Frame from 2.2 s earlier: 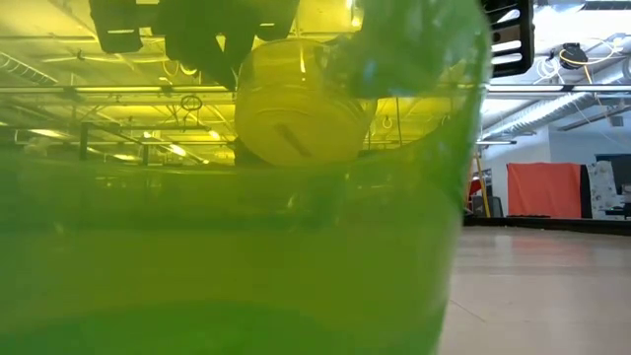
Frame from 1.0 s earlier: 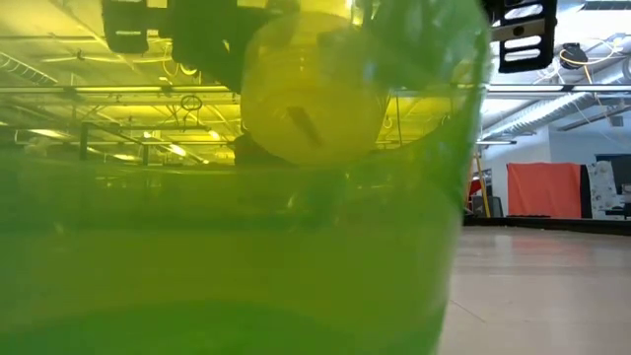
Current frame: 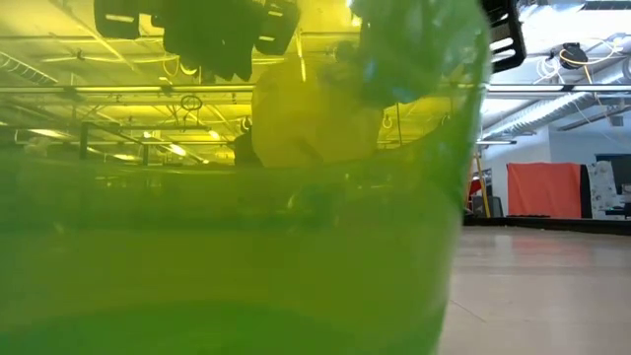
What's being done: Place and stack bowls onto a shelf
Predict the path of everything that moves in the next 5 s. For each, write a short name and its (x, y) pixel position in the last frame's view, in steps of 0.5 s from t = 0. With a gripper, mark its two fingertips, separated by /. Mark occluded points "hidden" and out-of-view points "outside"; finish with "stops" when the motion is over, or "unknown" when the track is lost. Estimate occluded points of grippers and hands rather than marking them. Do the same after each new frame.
translucent yellow bowl: (317, 116) (314, 93) (311, 69) (309, 61) (313, 64) (315, 67) (314, 69) (270, 105) (214, 150) (180, 175) (175, 170)
robot's left gripper: (243, 73)/(227, 72) (252, 83)/(237, 83) (253, 57)/(237, 59) (253, 43)/(236, 45) (256, 41)/(241, 42) (248, 44)/(247, 44) (248, 44)/(248, 44) (239, 75)/(239, 75) (167, 116)/(167, 115) (149, 144)/(149, 144) (172, 128)/(172, 128)
robot's right gripper: (348, 90)/(348, 90) (354, 78)/(354, 78) (365, 58)/(365, 58) (357, 60)/(357, 60) (363, 65)/(363, 65) (367, 69)/(367, 69) (367, 68)/(361, 69) (361, 91)/(343, 98) (380, 173)/(367, 176) (394, 185)/(380, 188) (390, 184)/(376, 186)

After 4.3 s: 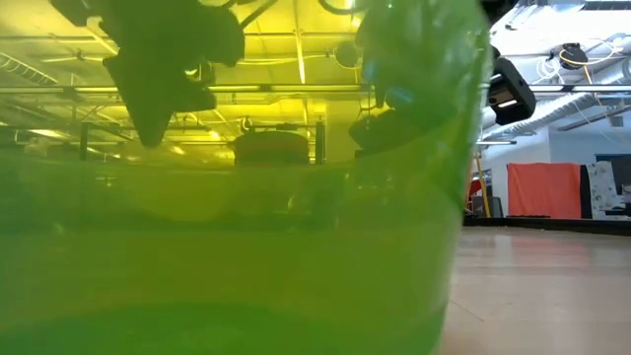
translucent yellow bowl: (181, 177) (177, 172) (173, 167) (169, 162) (167, 177) (161, 189) stops
robot's left gripper: (150, 140)/(150, 140) (176, 125)/(176, 125) (183, 136)/(183, 136) (180, 145)/(180, 145) (185, 153)/(185, 153) (172, 172)/(172, 172) (177, 179)/(178, 179) (182, 164)/(186, 162) (177, 124)/(178, 118) (184, 71)/(184, 60) (181, 2)/outside
robot's right gripper: (392, 184)/(379, 187) (393, 186)/(380, 188) (383, 179)/(370, 181) (383, 179)/(370, 181) (383, 179)/(369, 181) (382, 179)/(369, 181) (380, 179)/(367, 181) (362, 172)/(352, 174) (355, 79)/(353, 81) (405, 5)/(403, 9) (435, 1)/(431, 4)

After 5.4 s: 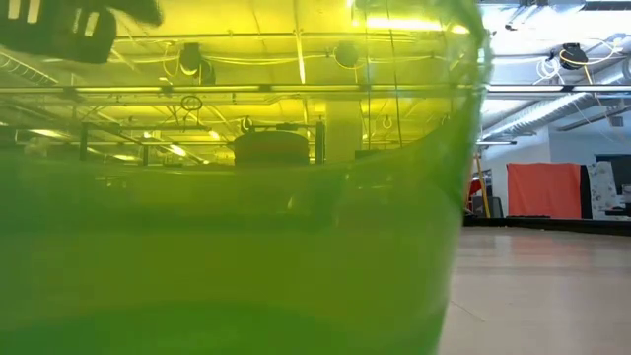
translucent green bowl: (212, 173) (212, 173) (212, 173) (215, 153) (220, 120) (225, 88) (194, 68) (138, 56) (143, 94) (148, 131) (154, 151)
robot's left gripper: (146, 21)/outside (124, 71)/(131, 45) (134, 139)/(141, 116) (140, 168)/(145, 145) (137, 207)/(144, 191) (167, 205)/(168, 204) (149, 83)/(149, 83) (113, 64)/(114, 64) (108, 77)/(109, 77) (125, 119)/(125, 119) (142, 161)/(142, 161)

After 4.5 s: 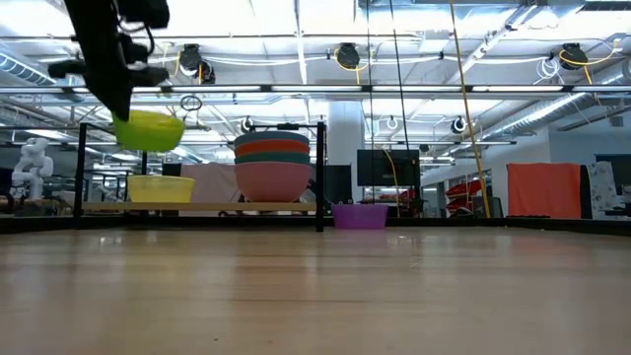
translucent green bowl: (148, 131) (154, 151) (159, 170) (165, 185) (170, 185) (173, 185) (173, 185) (173, 185) (173, 185) (170, 185) (164, 185)
black-framed wooden shelf: (200, 181) (204, 181) (207, 181) (211, 181) (218, 181) (222, 180) (222, 180) (222, 180) (222, 180) (218, 180) (210, 180)
stack of multicoloured bowls: (272, 167) (274, 167) (276, 167) (278, 167) (284, 166) (288, 166) (288, 166) (288, 166) (288, 166) (285, 166) (279, 166)
robot's left gripper: (125, 119)/(125, 119) (142, 161)/(142, 161) (137, 165)/(141, 165) (174, 126)/(178, 123) (192, 59)/(194, 54) (191, 38)/(192, 32) (160, 82)/(164, 78) (152, 83)/(152, 83) (102, 96)/(102, 96) (70, 111)/(70, 111) (68, 112)/(68, 112)
robot's right gripper: outside outside outside outside outside (589, 7)/(569, 21) (466, 90)/(462, 90) (406, 85)/(406, 85) (380, 107)/(380, 107) (345, 148)/(345, 148) (324, 139)/(324, 139)

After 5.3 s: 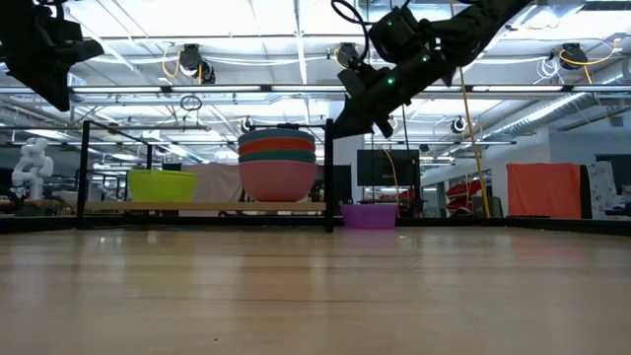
robot's left gripper: (68, 112)/(68, 112) (67, 112)/(67, 112) (88, 99)/(88, 99) (116, 80)/(116, 80) (146, 77)/(146, 76) (143, 66)/(144, 64) (137, 60)/(138, 58) (142, 54)/(142, 53) stops
robot's right gripper: (326, 137)/(326, 137) (327, 133)/(327, 133) (391, 97)/(391, 97) (599, 78)/(599, 78) outside outside outside outside outside outside outside

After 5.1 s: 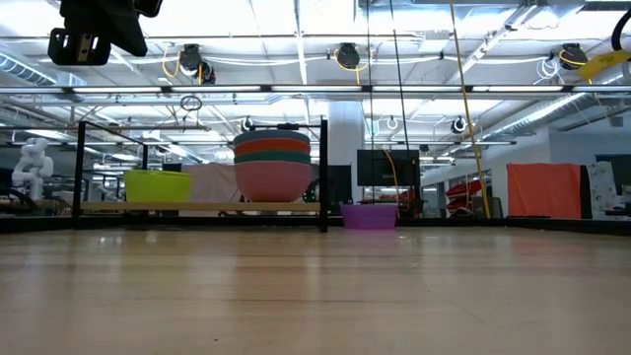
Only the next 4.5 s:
orange bowl with label: hidden hidden hidden (544, 125) (495, 87) (478, 76) (441, 87) (422, 66) (399, 46) (362, 43)
robot's left gripper: (143, 53)/(143, 52) (143, 53)/(144, 52) (143, 53)/(144, 52) (155, 46)/(157, 41) (235, 30)/(236, 23) outside outside (298, 6)/outside (282, 20)/(273, 16) (268, 37)/(255, 41)
robot's right gripper: outside outside outside (510, 186)/(510, 186) (418, 127)/(418, 127) (418, 123)/(418, 123) (403, 135)/(403, 135) (392, 119)/(392, 119) (347, 107)/(347, 107) (328, 110)/(328, 110)

